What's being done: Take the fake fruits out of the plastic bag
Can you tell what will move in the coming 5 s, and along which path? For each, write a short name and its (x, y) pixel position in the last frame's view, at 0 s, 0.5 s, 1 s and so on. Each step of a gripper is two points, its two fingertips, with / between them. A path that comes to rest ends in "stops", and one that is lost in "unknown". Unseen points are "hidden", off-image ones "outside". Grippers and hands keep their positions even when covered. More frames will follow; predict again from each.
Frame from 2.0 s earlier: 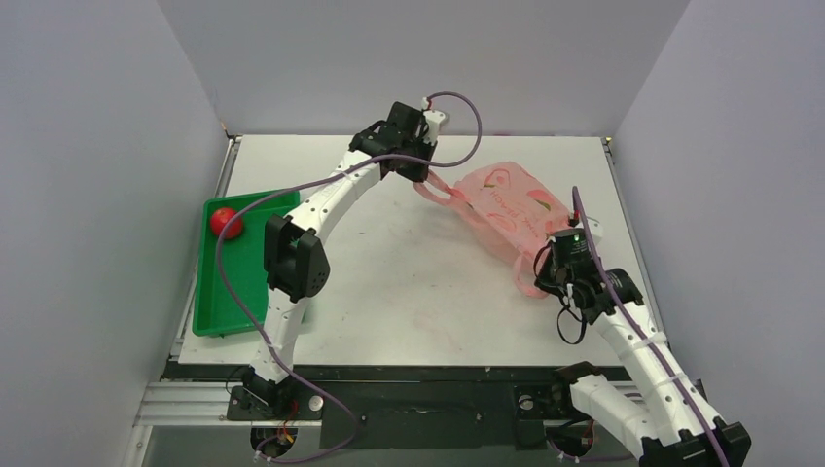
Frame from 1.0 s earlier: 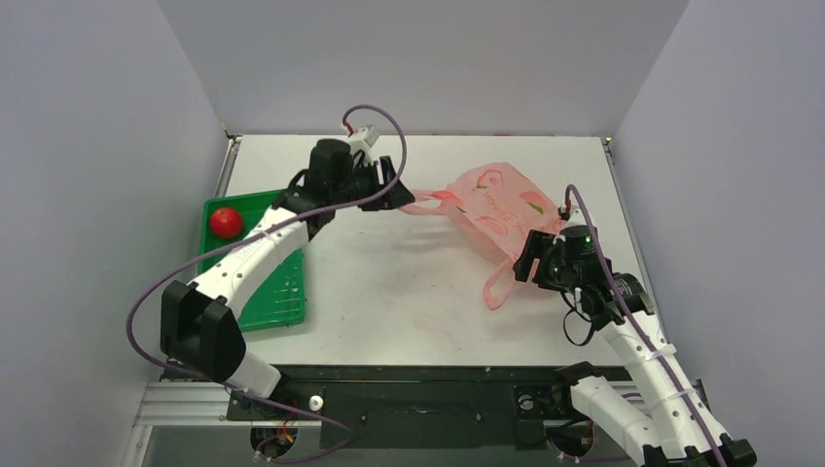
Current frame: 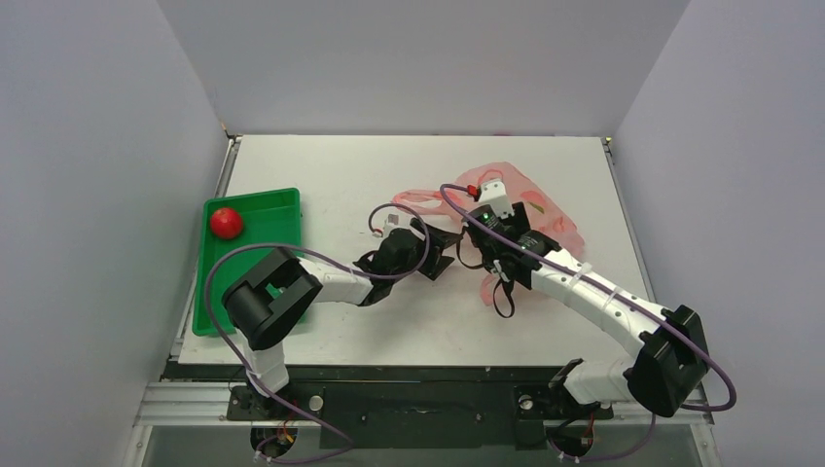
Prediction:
pink plastic bag: (513, 217) (513, 217) (511, 220) (511, 223) (514, 231) (511, 228) (511, 227) (514, 237) (529, 243) (542, 249) (544, 246)
yellow fake bananas: hidden hidden (498, 223) (512, 227) (533, 229) (524, 230) (521, 237) hidden hidden hidden hidden
robot's left gripper: (452, 257)/(460, 236) (460, 252)/(467, 230) (471, 247)/(479, 227) (474, 246)/(476, 243) (444, 259)/(450, 254) (438, 259)/(454, 253) (442, 262)/(464, 264) (473, 257)/(489, 259) (493, 269)/(504, 271) (488, 235)/(500, 233) (472, 236)/(493, 240)
robot's right gripper: (499, 241)/(523, 234) (511, 236)/(515, 235) (518, 237)/(520, 237) (520, 231)/(522, 231) (558, 221)/(561, 222) (531, 234)/(559, 240) (519, 252)/(550, 273) (529, 289)/(532, 290) (530, 299)/(533, 300) (531, 312)/(533, 313) (530, 294)/(536, 296)

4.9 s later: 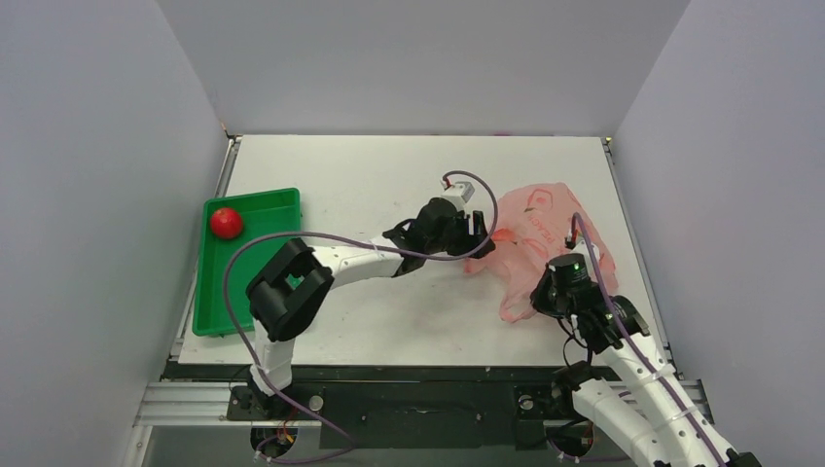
pink plastic bag: (544, 246) (542, 246) (539, 246) (537, 246) (526, 240) (510, 233) (500, 231) (509, 235) (517, 236) (510, 243) (503, 251)
robot's left gripper: (473, 241)/(493, 244) (453, 229)/(474, 236) (428, 235)/(450, 240) (439, 227)/(446, 227) (412, 180)/(414, 180) (399, 189)/(401, 189) (399, 197)/(401, 197) (402, 199)/(407, 200) (386, 225)/(401, 227) (445, 264)/(459, 266) (466, 257)/(475, 254)
robot's right gripper: (531, 296)/(536, 298) (527, 296)/(531, 297) (523, 295)/(526, 296) (519, 297)/(521, 297) (521, 298)/(524, 299) (537, 283)/(542, 284) (513, 275)/(549, 271) (489, 240)/(523, 226) (513, 234)/(516, 232) (502, 234)/(504, 233) (489, 235)/(491, 234)

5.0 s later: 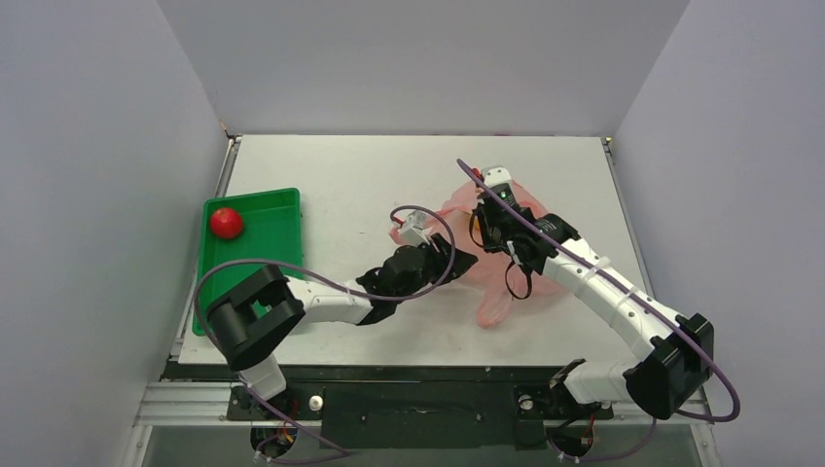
pink plastic bag: (503, 250) (500, 259) (497, 268) (499, 264) (503, 258) (503, 256) (501, 256) (503, 255) (505, 253) (487, 245) (466, 261)
yellow fake bananas: (477, 226) hidden hidden hidden hidden hidden hidden hidden hidden hidden (463, 249)
robot's left gripper: (466, 259)/(475, 256) (466, 240)/(475, 234) (476, 239)/(492, 231) (493, 240)/(511, 236) (472, 236)/(474, 236) (445, 229)/(447, 229) (443, 249)/(451, 249) (482, 300)/(488, 301) (488, 313)/(493, 313) (441, 272)/(451, 271) (432, 270)/(443, 268)
robot's right gripper: (489, 235)/(492, 235) (475, 237)/(477, 236) (469, 235)/(472, 234) (483, 233)/(486, 232) (501, 243)/(503, 242) (506, 246)/(509, 245) (476, 232)/(499, 220) (490, 274)/(527, 287) (517, 287)/(522, 288) (475, 247)/(477, 246) (474, 267)/(476, 265)

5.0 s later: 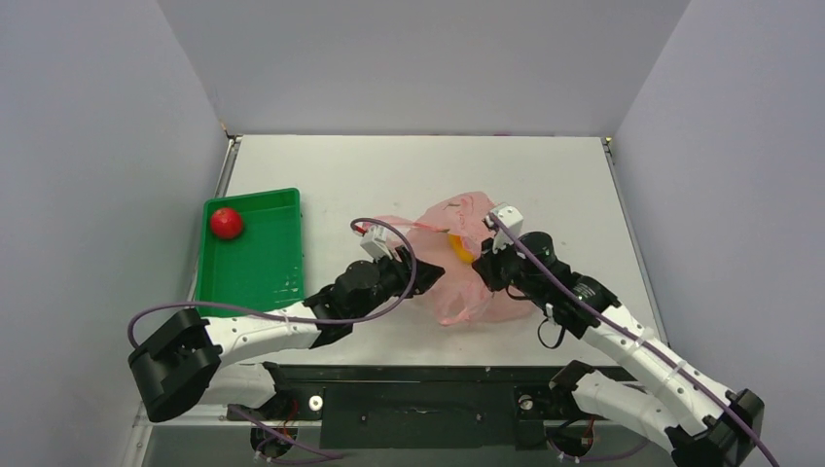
pink plastic bag: (467, 261) (464, 268) (468, 267) (475, 263) (483, 264) (475, 256) (470, 253) (474, 244) (474, 241) (478, 241) (494, 247)
orange-yellow fake mango: hidden hidden hidden hidden hidden (451, 243) (447, 249) (461, 286) (465, 320) (454, 339) (396, 279)
yellow fake bananas: (463, 249) hidden (469, 272) (473, 273) hidden (480, 267) (483, 262) (485, 242) (488, 237) (496, 237) (514, 245)
robot's left gripper: (432, 270)/(442, 268) (448, 287)/(461, 282) (442, 265)/(455, 255) (446, 253)/(469, 237) (471, 234)/(481, 228) (443, 227)/(452, 221) (437, 239)/(444, 232) (453, 283)/(461, 280) (458, 312)/(465, 311) (456, 337)/(459, 343) (389, 273)/(398, 278)
robot's right gripper: (472, 264)/(475, 263) (471, 290)/(473, 289) (476, 285)/(478, 284) (474, 285)/(476, 284) (473, 284)/(474, 283) (478, 283)/(480, 282) (490, 270)/(493, 270) (499, 243)/(502, 243) (507, 231)/(509, 231) (531, 221)/(533, 222) (549, 230)/(551, 231)

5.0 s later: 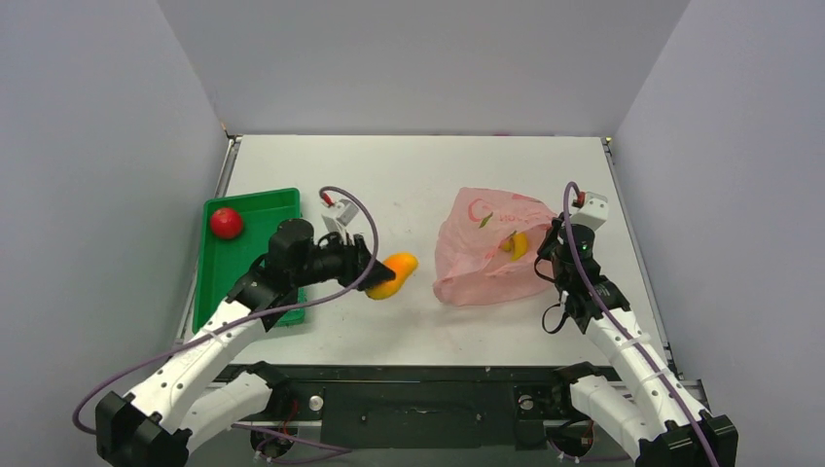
pink plastic bag: (495, 248) (494, 248) (492, 248) (491, 249) (486, 248) (481, 248) (461, 248) (454, 254) (451, 258) (464, 261) (474, 264)
orange-yellow fake mango: (392, 275) (275, 253) (272, 234) (286, 232) hidden hidden (280, 240) stops
yellow fake bananas: (516, 245) (516, 245) (514, 245) (513, 244) (504, 239) (493, 234) (467, 227) hidden hidden hidden (476, 270)
robot's left gripper: (383, 267)/(393, 272) (262, 243)/(278, 238) (264, 231)/(279, 227) (278, 231)/(294, 225) (266, 220)/(286, 214) (338, 233)/(370, 235) (418, 291)/(430, 298) (420, 275)/(434, 278) (446, 274)/(458, 273) (456, 253)/(477, 247) (472, 241)/(480, 238)
robot's right gripper: (549, 230)/(551, 231) (549, 229)/(551, 230) (545, 231)/(548, 232) (541, 231)/(543, 232) (534, 232)/(536, 232) (515, 237)/(517, 237) (467, 245)/(469, 245) (465, 270)/(466, 269) (462, 273)/(464, 272) (467, 278)/(469, 277) (471, 280)/(473, 279)

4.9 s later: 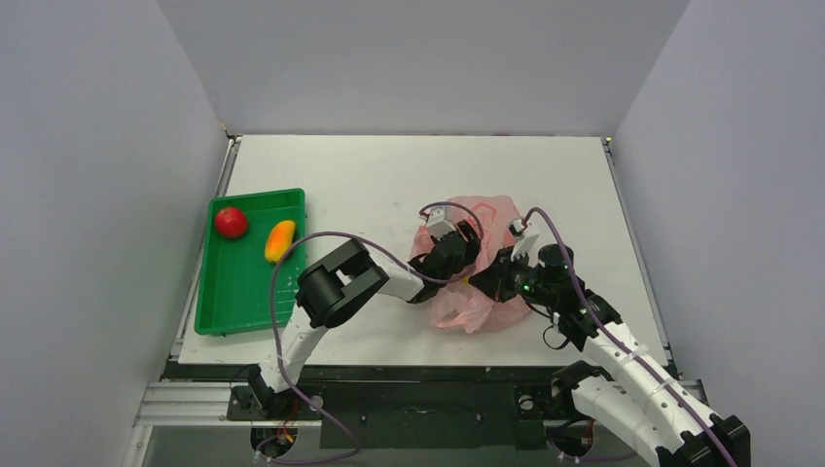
pink plastic bag: (473, 263) (475, 265) (481, 259) (494, 253) (493, 254) (489, 251) (481, 247) (464, 265) (453, 274) stops
yellow fake bananas: (473, 271) (484, 269) (495, 261) (507, 255) (511, 259) (511, 255) (487, 250) (446, 268) (438, 271) hidden (451, 271)
robot's left gripper: (470, 243)/(485, 238) (465, 239)/(468, 238) (457, 249)/(461, 249) (446, 251)/(462, 257) (423, 195)/(448, 214) (433, 235)/(441, 243) (422, 167)/(424, 168) (396, 220)/(399, 222) (365, 189)/(384, 197) (439, 256)/(453, 268) (456, 264)/(470, 273)
robot's right gripper: (469, 279)/(470, 279) (477, 287)/(479, 286) (494, 271)/(496, 271) (520, 261)/(523, 261) (521, 284)/(554, 301) (516, 303)/(530, 311) (546, 233)/(549, 233) (523, 295)/(527, 297) (504, 288)/(525, 290) (496, 269)/(526, 267) (501, 257)/(507, 257)

